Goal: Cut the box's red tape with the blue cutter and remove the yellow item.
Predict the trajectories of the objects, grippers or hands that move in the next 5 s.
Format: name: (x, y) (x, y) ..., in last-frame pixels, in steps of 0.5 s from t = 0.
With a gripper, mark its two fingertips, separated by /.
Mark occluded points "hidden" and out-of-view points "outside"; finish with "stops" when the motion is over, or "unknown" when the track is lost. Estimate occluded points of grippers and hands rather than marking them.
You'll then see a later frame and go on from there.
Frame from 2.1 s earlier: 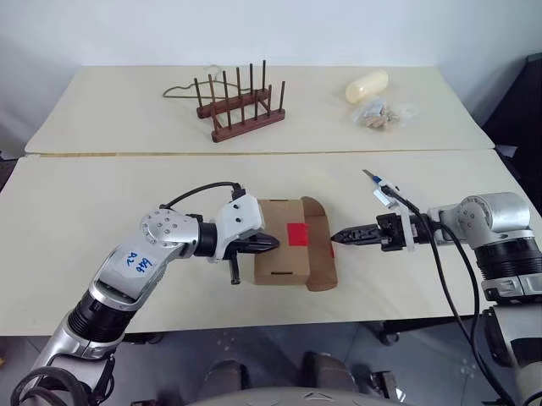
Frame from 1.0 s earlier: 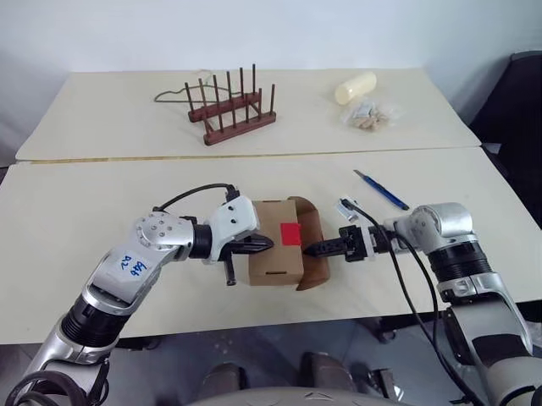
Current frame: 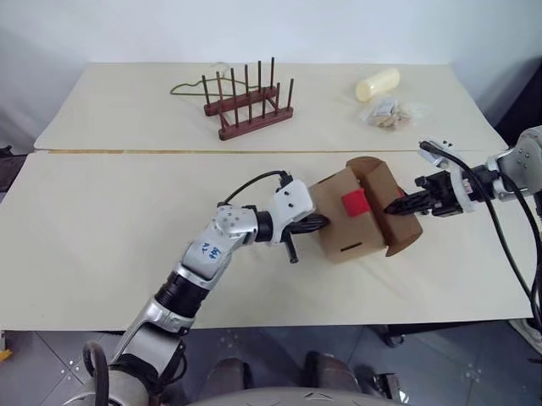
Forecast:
cardboard box with red tape: (364, 209) (377, 203) (369, 202) (367, 204) (363, 206) (359, 207) (355, 209) (351, 211) (357, 210) (358, 216) (352, 219)
yellow and white plush toy: hidden hidden hidden hidden hidden hidden hidden hidden hidden (335, 227) (324, 230)
left gripper: (329, 222)/(327, 218) (335, 228)/(333, 224) (325, 228)/(323, 225) (313, 228)/(310, 225) (336, 224)/(334, 221) (372, 223)/(370, 219) (365, 226)/(363, 222) (359, 229)/(356, 225) (357, 228)/(354, 224) (330, 230)/(328, 227) (307, 230)/(305, 227)
right gripper: (384, 211)/(386, 209) (391, 198)/(395, 195) (384, 192)/(388, 189) (382, 194)/(386, 192) (376, 194)/(379, 191) (369, 192)/(372, 189) (363, 195)/(367, 192) (358, 198)/(361, 196) (370, 193)/(373, 190) (388, 206)/(393, 198) (389, 216)/(395, 203)

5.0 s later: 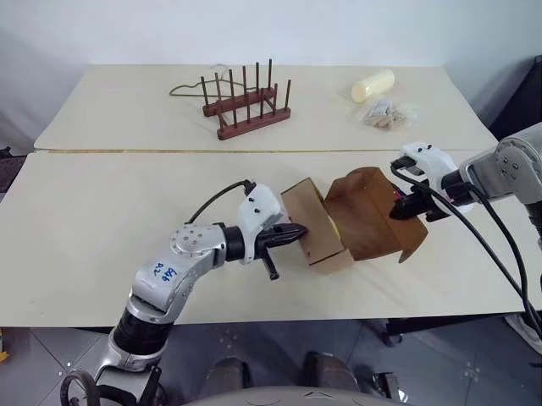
cardboard box with red tape: (352, 219) (343, 223) (334, 226) (328, 227) (327, 226) (332, 225) (334, 225) (335, 224) (339, 225) (336, 225) (333, 224)
yellow and white plush toy: (324, 230) (305, 239) (286, 247) (282, 247) (282, 246) (285, 246) (287, 244) (318, 227) (322, 228) (313, 230) (305, 232)
left gripper: (307, 230)/(305, 227) (258, 243)/(247, 232) (209, 256)/(189, 238) (142, 270)/(116, 245) (239, 248)/(230, 209) (284, 253)/(290, 226) (292, 244)/(297, 232) (320, 140)/(317, 134) (226, 175)/(221, 165) (263, 209)/(265, 193) (300, 244)/(308, 221)
right gripper: (389, 216)/(395, 203) (382, 212)/(394, 195) (376, 209)/(392, 186) (380, 230)/(389, 181) (377, 239)/(382, 182) (360, 242)/(369, 184) (352, 238)/(365, 180) (351, 224)/(368, 173) (330, 229)/(335, 178) (346, 235)/(356, 185) (363, 240)/(377, 192)

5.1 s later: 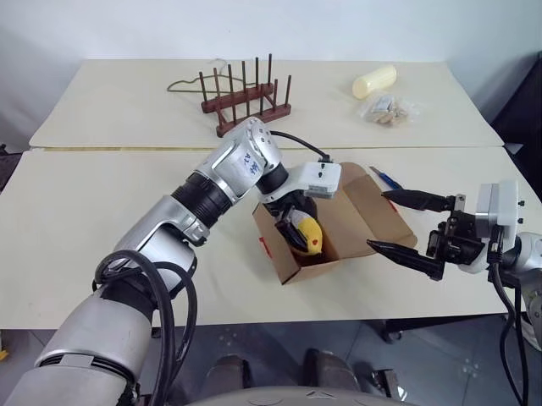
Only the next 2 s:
yellow and white plush toy: (303, 233) (324, 208) (352, 176) (207, 154) (129, 214)
left gripper: (307, 250)/(317, 227) (321, 216)/(327, 198) (345, 171)/(344, 163) (204, 159)/(197, 158) (135, 220)/(117, 211)
right gripper: (366, 241)/(381, 194) (362, 232)/(377, 184) (359, 225)/(373, 175) (321, 237)/(328, 184) (301, 247)/(304, 193)

